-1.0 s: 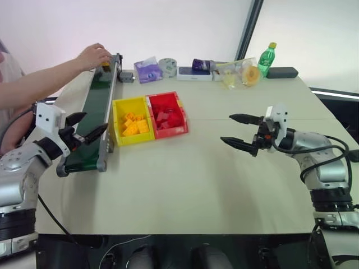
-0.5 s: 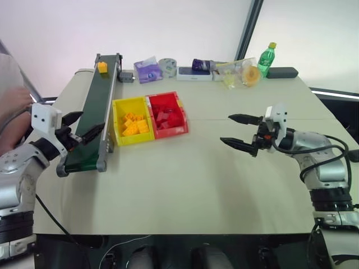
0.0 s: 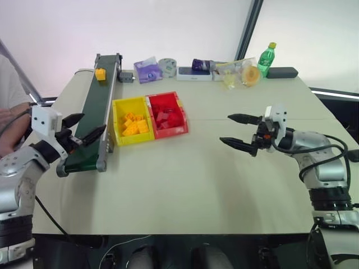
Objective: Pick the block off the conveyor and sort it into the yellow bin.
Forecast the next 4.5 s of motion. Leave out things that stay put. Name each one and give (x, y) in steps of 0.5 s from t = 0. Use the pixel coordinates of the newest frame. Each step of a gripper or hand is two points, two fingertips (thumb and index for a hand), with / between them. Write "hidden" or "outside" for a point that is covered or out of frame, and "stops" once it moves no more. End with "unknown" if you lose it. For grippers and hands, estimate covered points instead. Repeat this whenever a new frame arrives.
yellow toy block: (100, 74) (97, 83) (95, 92) (93, 102) (89, 114) (85, 126) (84, 134) (121, 96) (127, 110) (132, 122)
left gripper: (85, 114)/(106, 125) (73, 118)/(96, 128) (64, 127)/(88, 134) (56, 134)/(84, 137) (61, 139)/(88, 139) (68, 129)/(93, 130) (75, 133)/(92, 135) (112, 98)/(127, 98) (98, 101)/(117, 104) (78, 110)/(103, 118)
human hand: (22, 113)/(30, 109) (14, 117)/(20, 119) (13, 116)/(22, 121) (13, 116)/(23, 120) (12, 116)/(23, 121) (12, 117)/(24, 120) (12, 115)/(24, 119) (12, 115)/(22, 120) stops

